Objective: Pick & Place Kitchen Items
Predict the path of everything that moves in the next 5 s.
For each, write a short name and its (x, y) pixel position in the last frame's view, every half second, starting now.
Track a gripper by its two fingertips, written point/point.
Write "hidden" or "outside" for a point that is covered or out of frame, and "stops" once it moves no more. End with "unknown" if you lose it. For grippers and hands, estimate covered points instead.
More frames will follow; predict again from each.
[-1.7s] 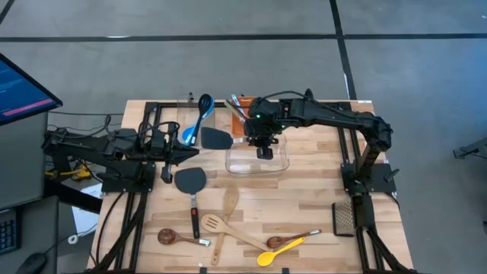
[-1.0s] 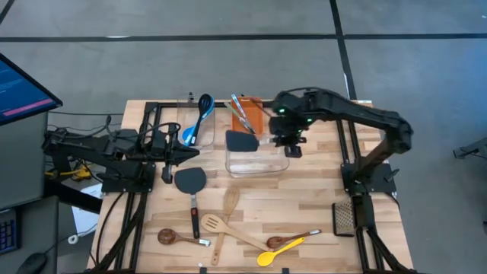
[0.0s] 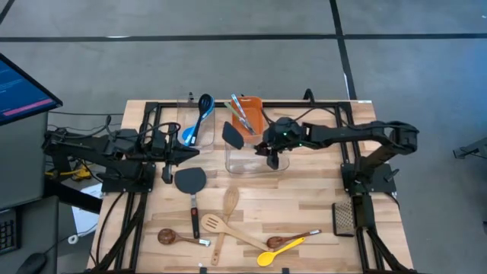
black spatula with red-marked handle: (251, 144) (251, 151) (250, 156) stops
robot's left gripper: (200, 152)/(200, 153) (200, 152)/(200, 153) (200, 153)/(200, 153) (200, 153)/(200, 153) (200, 153)/(200, 153) (200, 152)/(200, 152) (200, 152)/(200, 152) (200, 152)/(200, 152) (200, 152)/(200, 152) (203, 154)/(203, 154) (210, 164)/(210, 164)
robot's right gripper: (255, 152)/(256, 148) (257, 160)/(257, 156) (256, 163)/(257, 155) (255, 154)/(255, 143) (254, 146)/(255, 138) (253, 149)/(254, 143) (250, 153)/(250, 148) (257, 161)/(257, 161) (269, 167)/(269, 167) (288, 172)/(288, 172) (290, 182)/(290, 182)

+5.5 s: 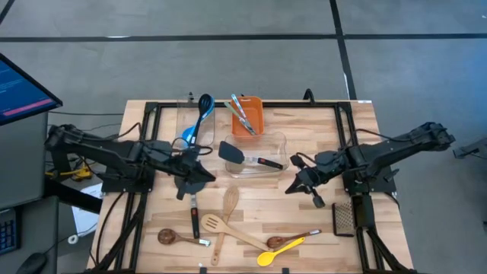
robot's left gripper: (216, 180)/(216, 180) (227, 191)/(227, 191) (229, 208)/(229, 208) (233, 208)/(233, 209) (243, 213)/(243, 214) (250, 207)/(250, 207) (278, 229)/(278, 229) (260, 230)/(260, 230) (240, 231)/(240, 231) (233, 228)/(232, 235) (233, 226)/(231, 239)
robot's right gripper: (286, 193)/(286, 193) (282, 195)/(282, 195) (285, 194)/(285, 194) (294, 189)/(294, 189) (305, 185)/(305, 185) (306, 184)/(306, 184) stops

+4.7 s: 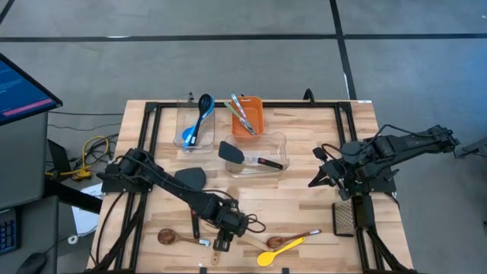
light wooden slotted spoon: (234, 232) (234, 231) (234, 231) (234, 230) (230, 224) (228, 198) (211, 161) (220, 99) (208, 94) (203, 103) (198, 112)
slim dark wooden spoon: (293, 238) (293, 238) (293, 237) (299, 213) stops
robot's left gripper: (234, 227)/(232, 237) (232, 226)/(230, 239) (232, 226)/(231, 233) (231, 232)/(230, 236) (234, 231)/(233, 234) (234, 201)/(234, 204) (227, 156)/(228, 160) (219, 103)/(221, 105) (207, 99)/(209, 101) (199, 105)/(201, 107) (196, 116)/(198, 117)

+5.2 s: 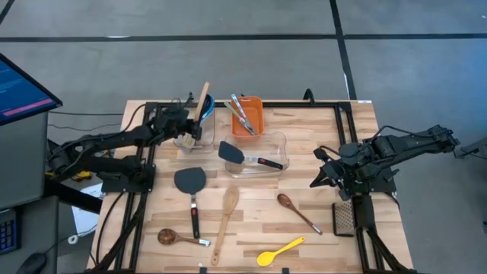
robot's left gripper: (196, 120)/(198, 121) (193, 126)/(196, 127) (193, 120)/(200, 123) (204, 119)/(206, 121) (205, 143)/(205, 143) (208, 157)/(208, 157) (216, 174)/(216, 174) (218, 180)/(218, 180) stops
robot's right gripper: (311, 187)/(311, 187) (311, 187)/(311, 187) (311, 187)/(311, 187) (310, 187)/(310, 187) (307, 186)/(307, 186) (307, 186)/(307, 186) (304, 181)/(304, 181) (286, 170)/(286, 170) (266, 168)/(266, 168) (265, 175)/(265, 175) (267, 177)/(267, 177)

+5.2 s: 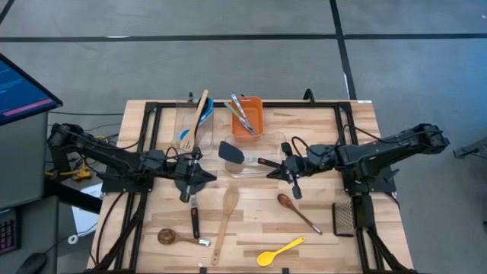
slim dark wooden spoon: (299, 213) (299, 213) (299, 213) (299, 213) (299, 213) (299, 213) (299, 213) (297, 214) (285, 216) (274, 210) (270, 207)
robot's left gripper: (217, 179)/(217, 179) (217, 179)/(217, 179) (217, 179)/(217, 179) (217, 179)/(217, 179) (228, 180)/(228, 180) (239, 177)/(239, 177) (236, 177)/(236, 177) (225, 176)/(225, 176) stops
robot's right gripper: (267, 177)/(267, 177) (266, 175)/(266, 175) (269, 162)/(269, 162) (287, 169)/(287, 169) (297, 187)/(297, 187) (297, 199)/(297, 199) (287, 204)/(287, 204) (284, 200)/(284, 200) (263, 206)/(263, 206) (252, 203)/(252, 203) (250, 202)/(250, 202)

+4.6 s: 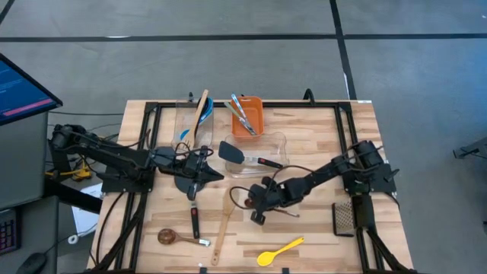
black spatula with red-marked handle: (250, 156) (250, 156) (250, 156) (250, 156) (250, 156) (250, 158) (246, 170) (245, 172) (245, 171) (245, 165) (247, 159)
clear plastic container: (256, 155) (256, 155) (256, 155) (256, 155) (256, 155) (256, 156) (253, 166) (253, 168) (253, 167) (253, 162) (254, 155)
robot's left gripper: (224, 179)/(224, 179) (224, 179)/(224, 179) (223, 181)/(223, 182) (223, 182)/(223, 182) (240, 184)/(240, 184) (253, 193)/(253, 193) (248, 205)/(248, 205) (252, 199)/(252, 199) (252, 210)/(252, 210) (260, 199)/(260, 199) (263, 201)/(263, 201)
robot's right gripper: (251, 203)/(251, 203) (249, 203)/(249, 203) (256, 199)/(256, 199) (277, 200)/(277, 200) (295, 189)/(295, 189) (294, 181)/(294, 181) (292, 170)/(292, 170) (291, 173)/(291, 173) stops

